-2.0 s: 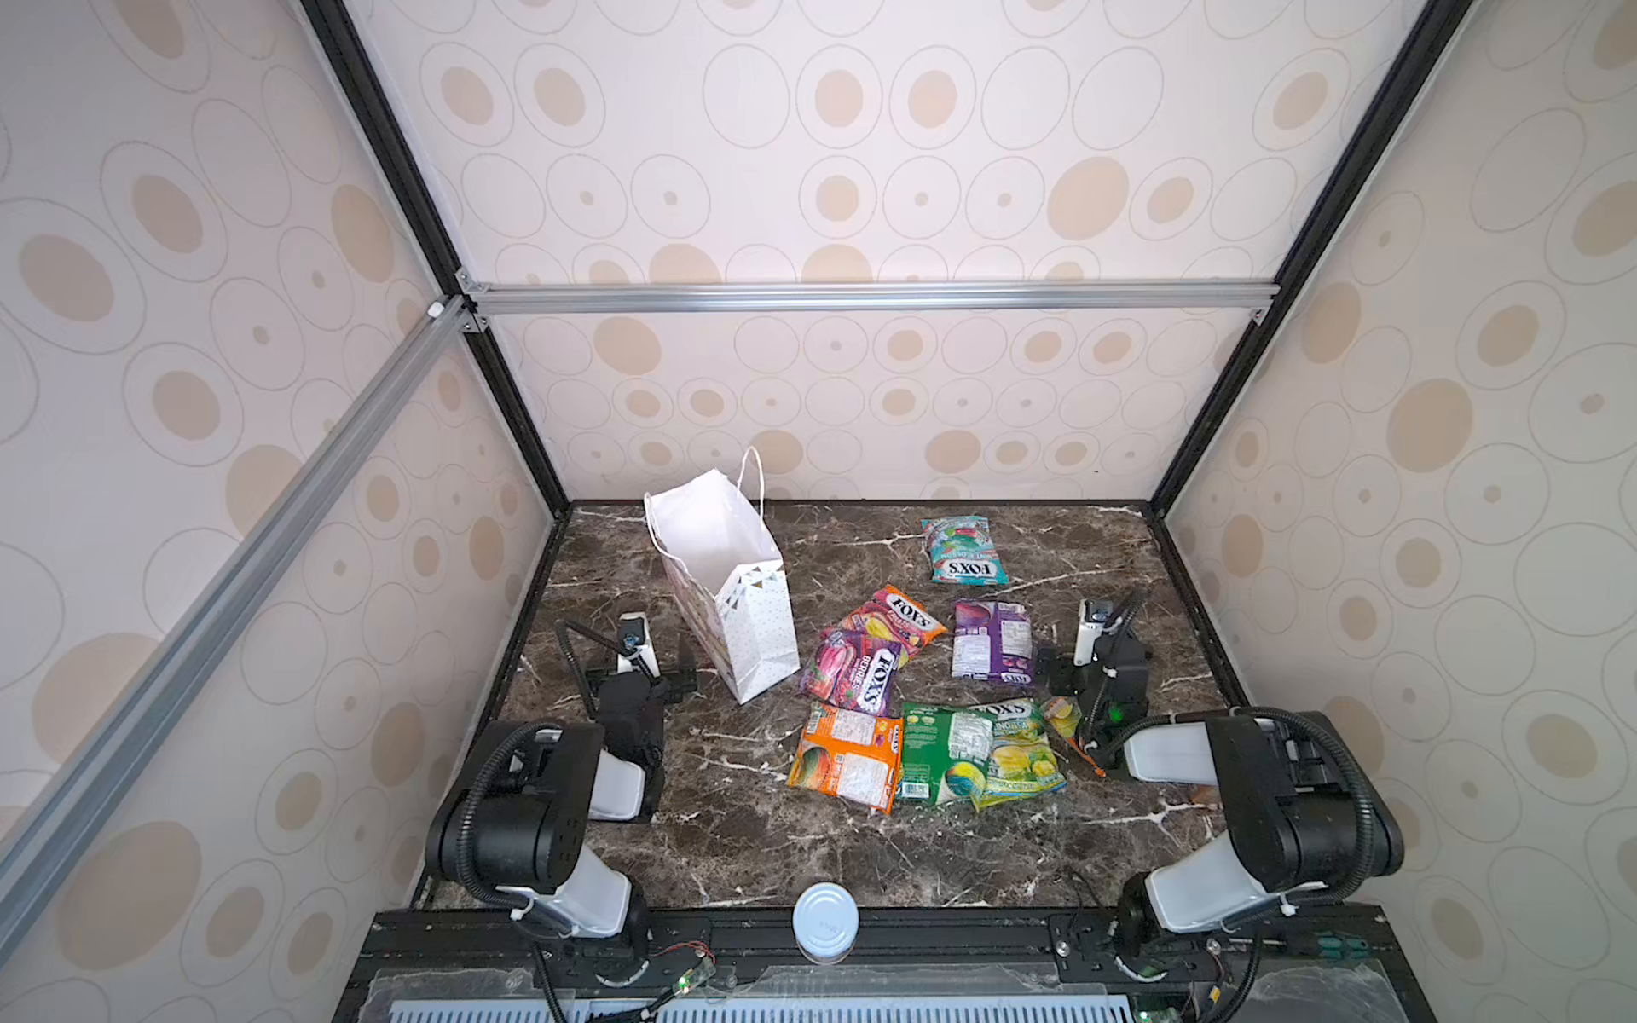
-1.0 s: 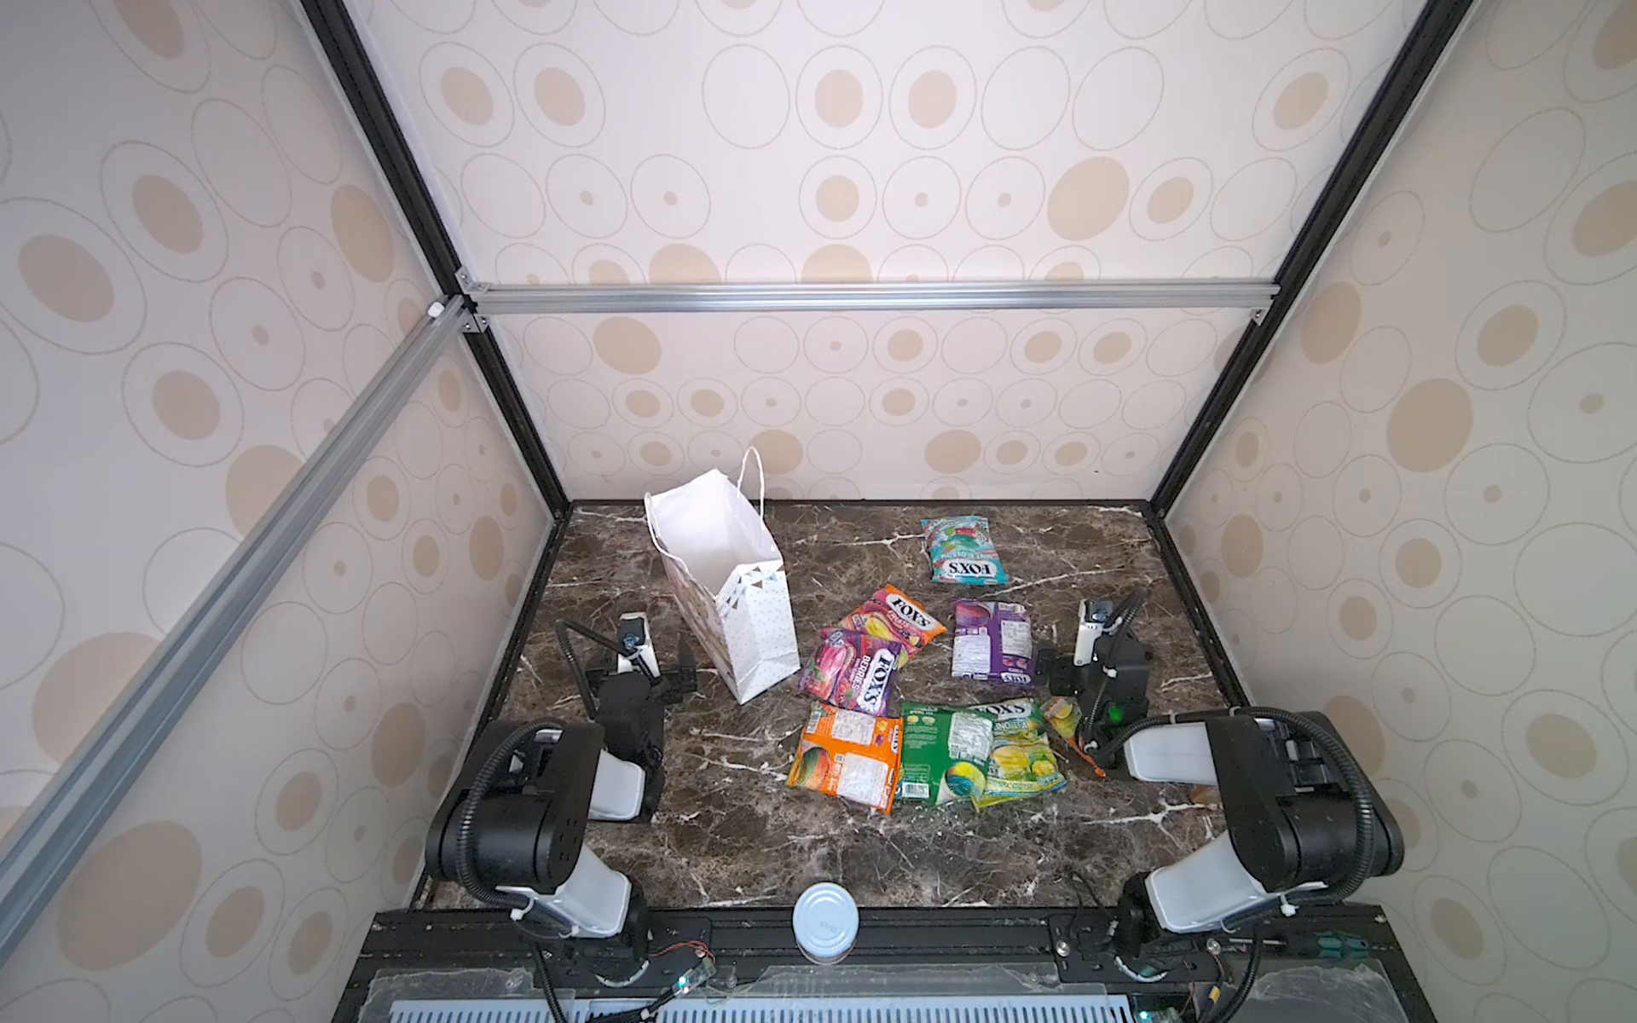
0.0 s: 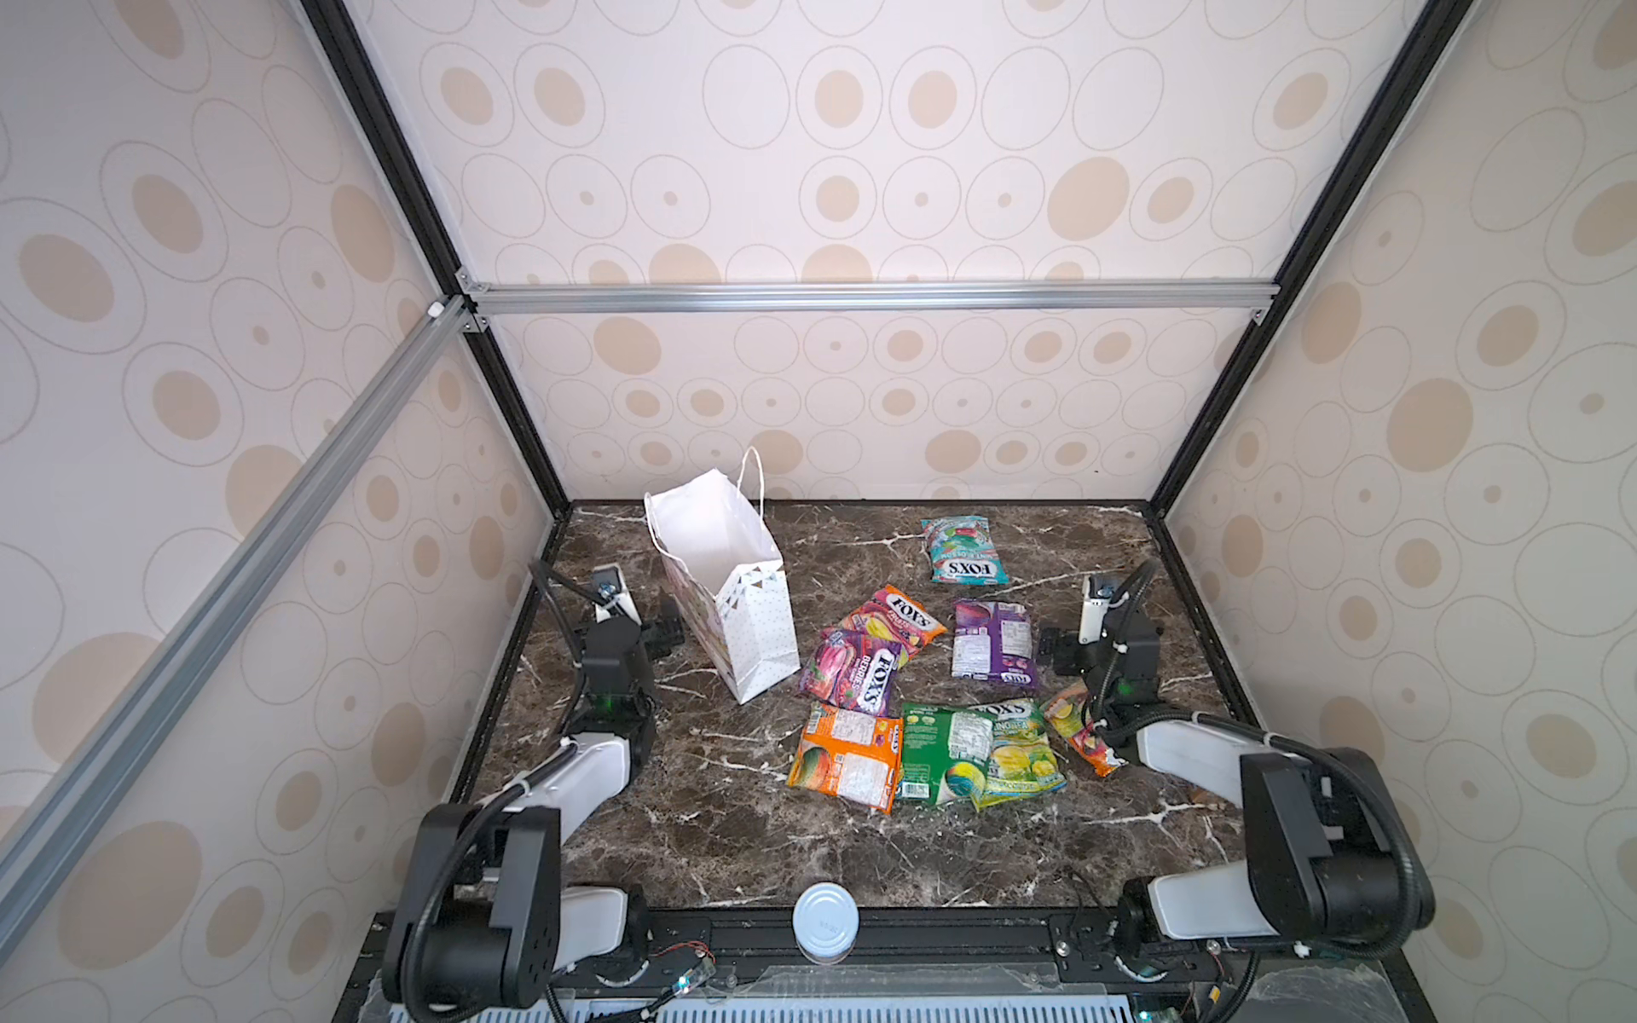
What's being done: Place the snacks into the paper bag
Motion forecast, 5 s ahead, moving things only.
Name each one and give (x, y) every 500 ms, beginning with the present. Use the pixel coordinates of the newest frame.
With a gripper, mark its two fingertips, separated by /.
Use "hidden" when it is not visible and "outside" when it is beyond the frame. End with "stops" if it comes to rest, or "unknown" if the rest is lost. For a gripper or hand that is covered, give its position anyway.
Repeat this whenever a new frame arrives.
white paper bag: (724, 583) (724, 583) (724, 583) (724, 583) (724, 583) (726, 597) (733, 610) (744, 621) stops
robot's left gripper: (594, 607)/(658, 589) (584, 611)/(651, 583) (598, 543)/(664, 521) (639, 544)/(684, 531) (658, 524)/(664, 522) (672, 523)/(672, 523) (707, 547)/(707, 547) (717, 554)/(717, 554) (710, 556)/(710, 557) (707, 557)/(707, 557) (694, 554)/(694, 554)
robot's right gripper: (1044, 620)/(1107, 620) (996, 628)/(1054, 622) (995, 667)/(1051, 654) (1010, 680)/(1069, 667) (1005, 687)/(1063, 672) (1000, 692)/(1055, 677) (992, 685)/(1045, 668) (938, 636)/(986, 612) (802, 583)/(848, 554) (791, 539)/(822, 523) (794, 530)/(795, 529)

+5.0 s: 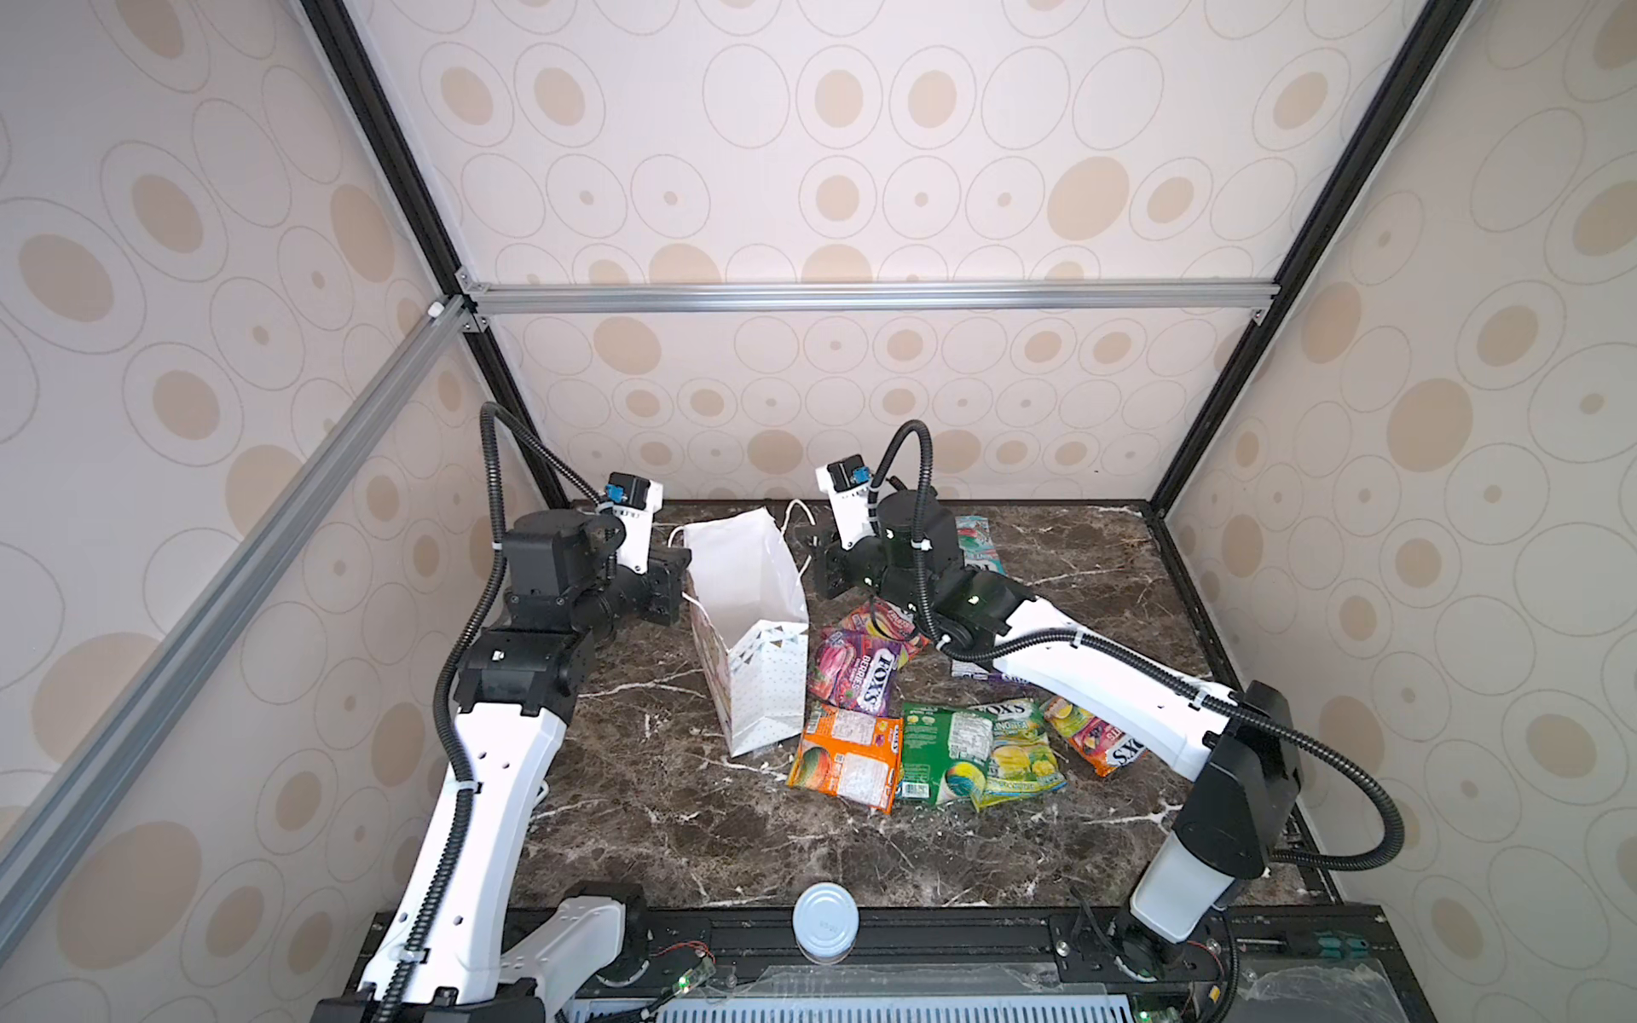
robot's left gripper: (692, 553)/(692, 553) (681, 532)/(681, 532) (664, 528)/(686, 530) (671, 533)/(700, 537) (666, 530)/(698, 534) (668, 533)/(694, 536) (664, 533)/(690, 535) (683, 536)/(695, 537) stops
robot's right gripper: (793, 530)/(793, 530) (776, 552)/(776, 552) (787, 566)/(793, 563) (778, 580)/(806, 562) (904, 634)/(941, 614) (985, 774)/(1025, 761) (976, 806)/(1013, 790) (956, 815)/(991, 798) stops

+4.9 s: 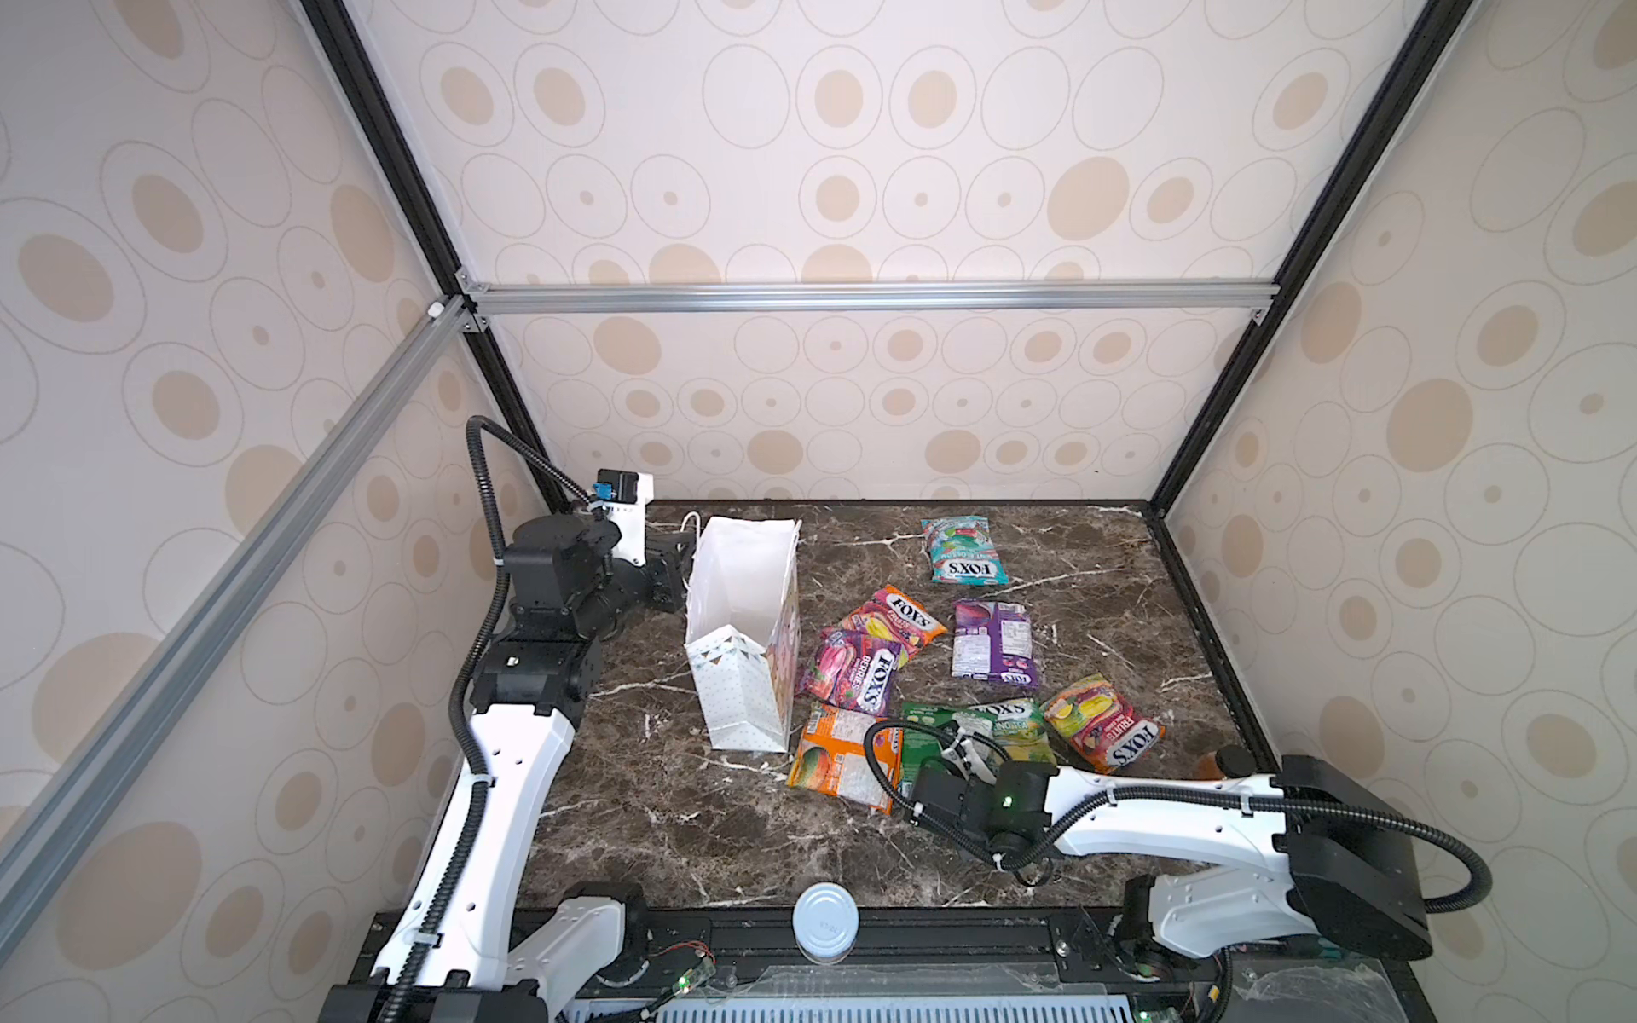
dark green snack packet: (946, 754) (946, 754) (947, 753) (952, 747) (962, 739) (967, 734) (972, 724) (975, 703) (975, 678) (972, 637) (956, 613)
robot's right gripper: (962, 813)/(985, 803) (965, 808)/(982, 802) (974, 803)/(974, 803) (992, 784)/(992, 784) (999, 757)/(999, 757) (999, 742)/(999, 742) (1010, 728)/(1010, 728) (1009, 705)/(1009, 705) (1016, 668)/(1016, 668) (1014, 623)/(1014, 623) (1001, 595)/(1001, 595)

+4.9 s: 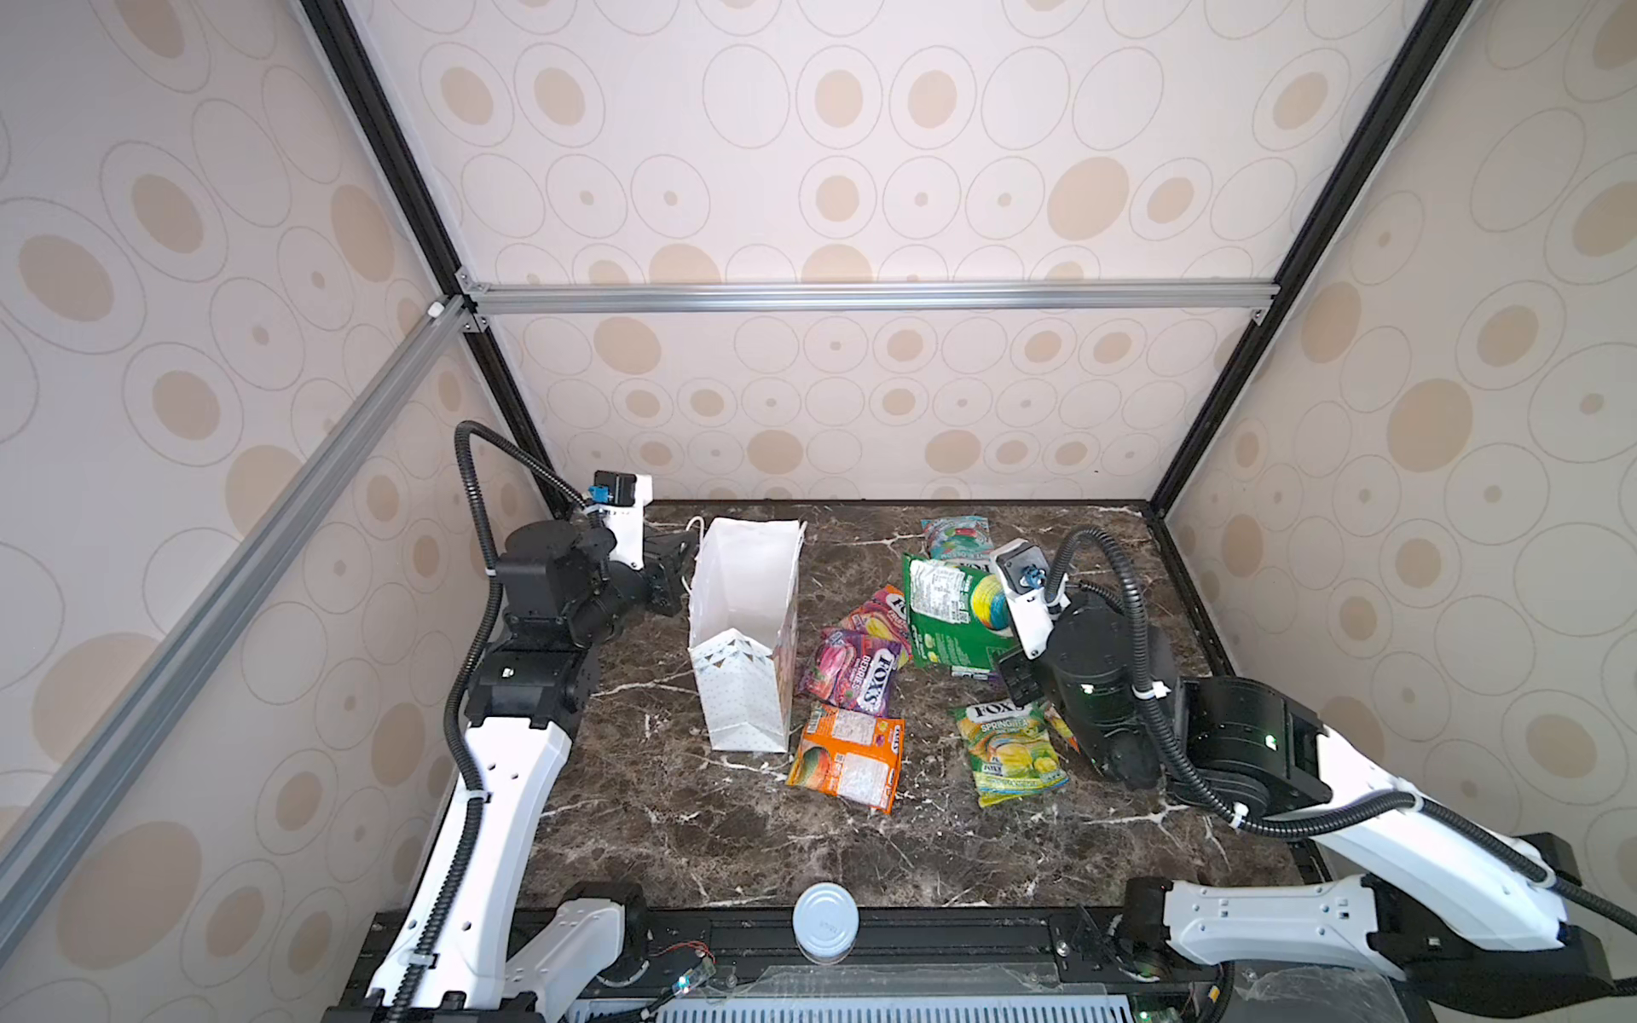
dark green snack packet: (962, 616) (919, 589) (862, 566) (799, 527) (782, 520) (770, 523) (752, 538) (747, 556) (755, 561) (760, 573) (762, 595)
robot's right gripper: (1003, 598)/(1003, 598) (964, 563)/(964, 563) (905, 534)/(905, 534) (844, 485)/(844, 485) (836, 481)/(836, 481) (809, 488)/(809, 488) (791, 501)/(791, 501) (776, 524)/(776, 524) (790, 524)/(790, 524) (791, 534)/(791, 534) (784, 552)/(786, 551)

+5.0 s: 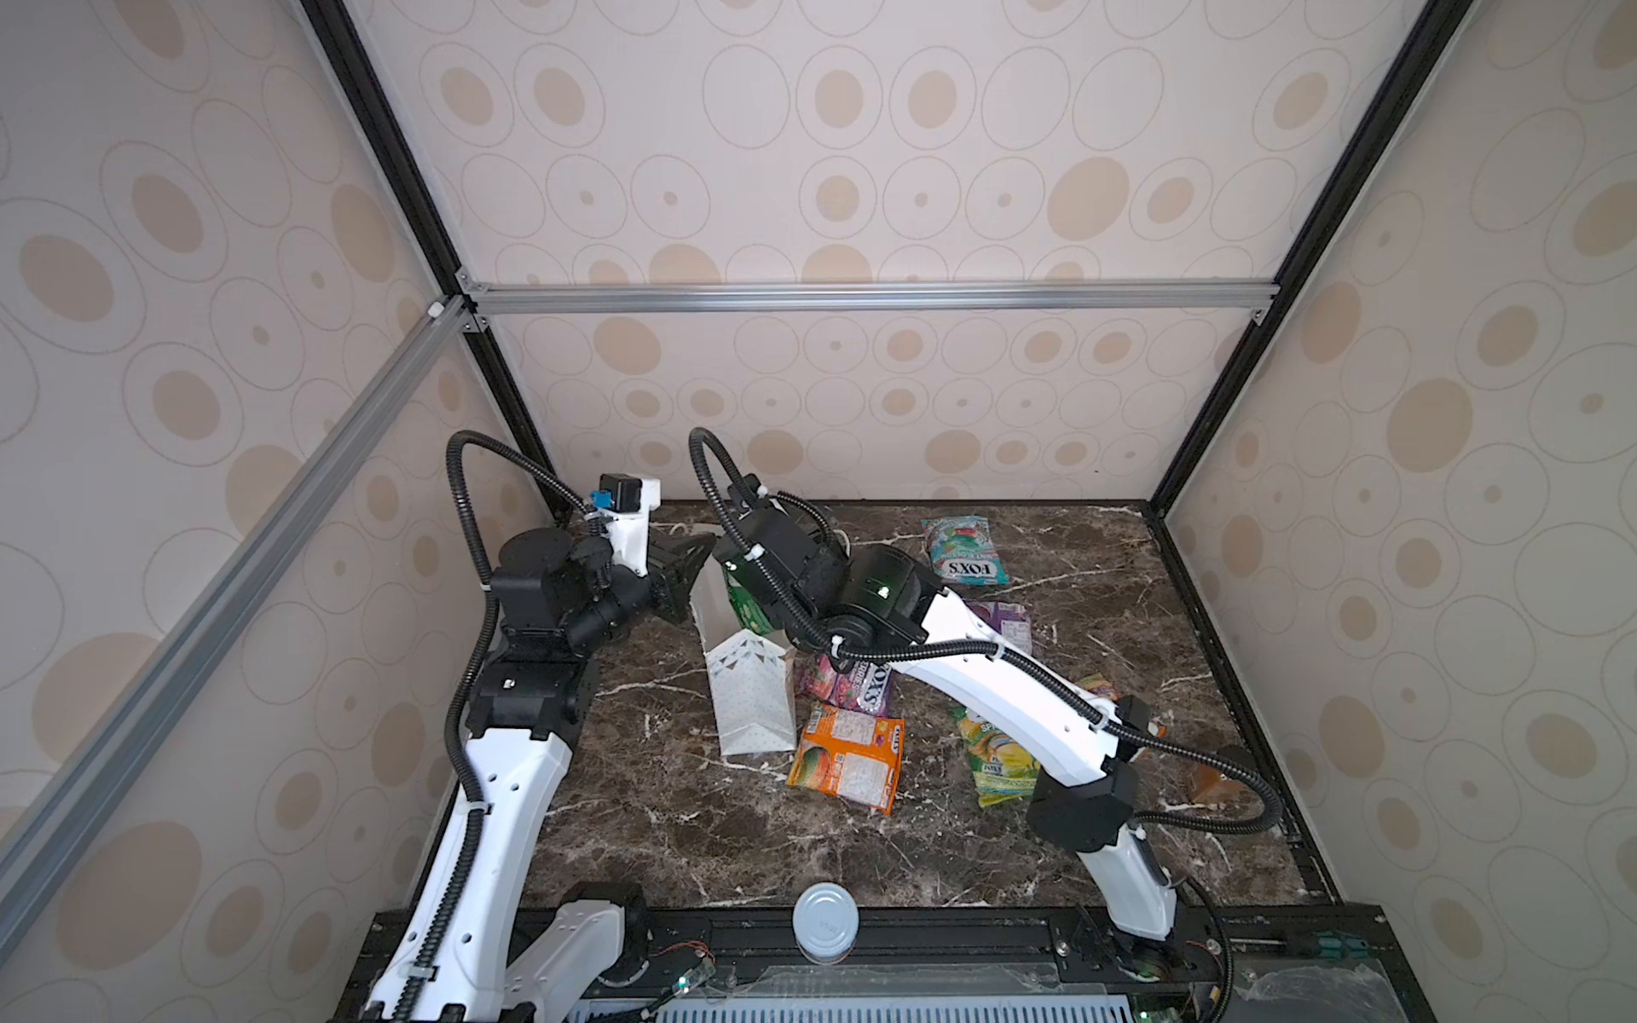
white paper bag: (749, 637) (757, 637) (722, 637) (708, 637) (708, 637) (708, 637) (722, 631) (738, 627) (749, 630) stops
dark green snack packet: (762, 593) (762, 616) hidden hidden hidden hidden (719, 660) (725, 655) stops
robot's left gripper: (713, 539)/(713, 539) (711, 539)/(711, 539) (662, 530)/(706, 536) (592, 521)/(656, 516) (612, 560)/(665, 554) (631, 560)/(655, 558) (677, 538)/(677, 538) (716, 530)/(716, 530) (720, 539)/(720, 539) stops
robot's right gripper: (785, 551)/(786, 550) (767, 556)/(775, 552) (744, 556)/(764, 544) (855, 617)/(879, 602) (986, 659)/(1012, 649) (996, 669)/(1016, 662) (997, 705)/(1016, 700) (952, 744)/(976, 736) (922, 773)/(949, 766) (904, 768)/(928, 765) (896, 751)/(919, 751)

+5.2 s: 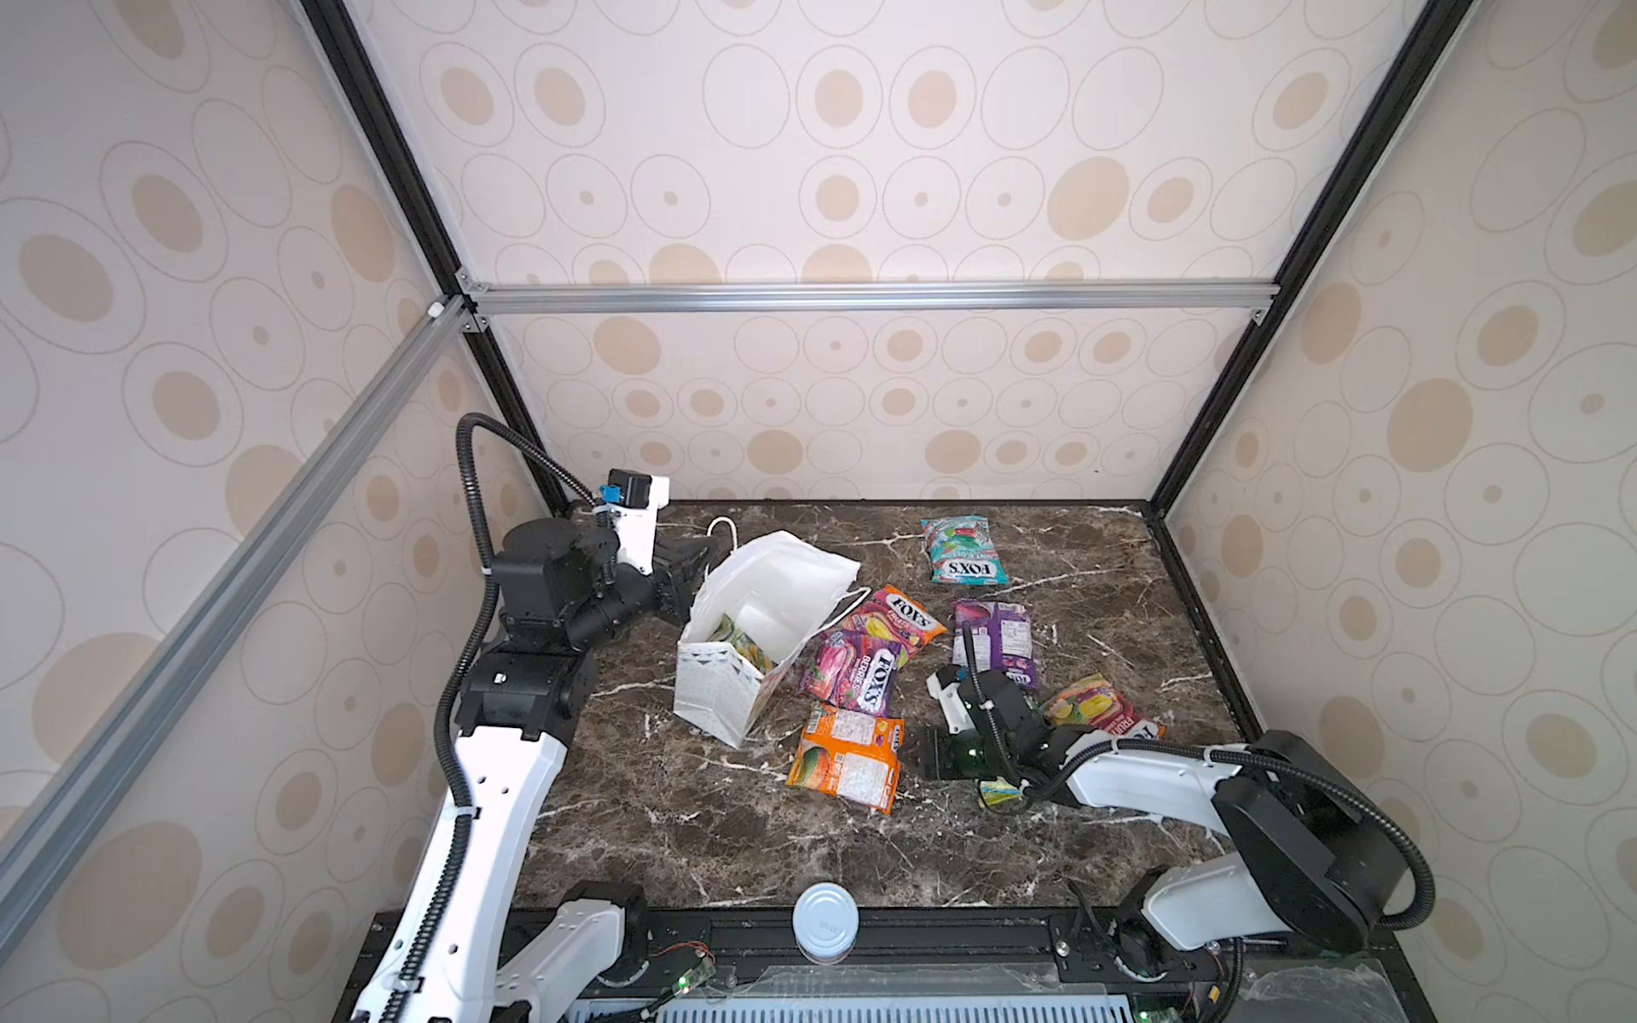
orange snack packet: (847, 757) (847, 757) (844, 759) (849, 758) (856, 755) (871, 747) (892, 730) (911, 708) (914, 705) (922, 727) (923, 731)
robot's right gripper: (895, 754)/(916, 754) (890, 745)/(908, 746) (886, 738)/(897, 739) (890, 734)/(890, 734) (897, 721)/(897, 721) (904, 710)/(904, 710) (906, 691)/(906, 691) (912, 673)/(912, 673) (914, 641)/(914, 641) (935, 673)/(952, 669) (967, 706)/(999, 702)

